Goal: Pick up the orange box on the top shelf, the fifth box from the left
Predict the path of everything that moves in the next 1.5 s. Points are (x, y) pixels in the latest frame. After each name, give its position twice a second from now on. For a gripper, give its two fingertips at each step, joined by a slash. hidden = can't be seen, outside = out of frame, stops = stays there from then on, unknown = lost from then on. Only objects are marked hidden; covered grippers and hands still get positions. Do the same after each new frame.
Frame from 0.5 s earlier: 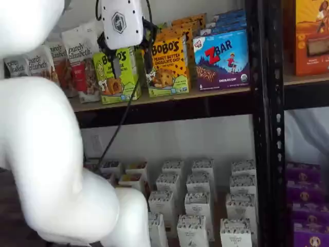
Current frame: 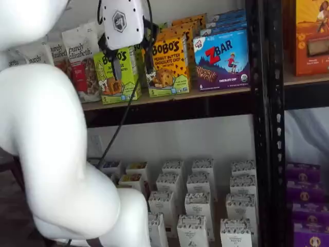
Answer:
gripper: (121, 77)/(150, 72) (134, 71)/(162, 66) (147, 56)/(174, 53) (146, 54)/(173, 53)

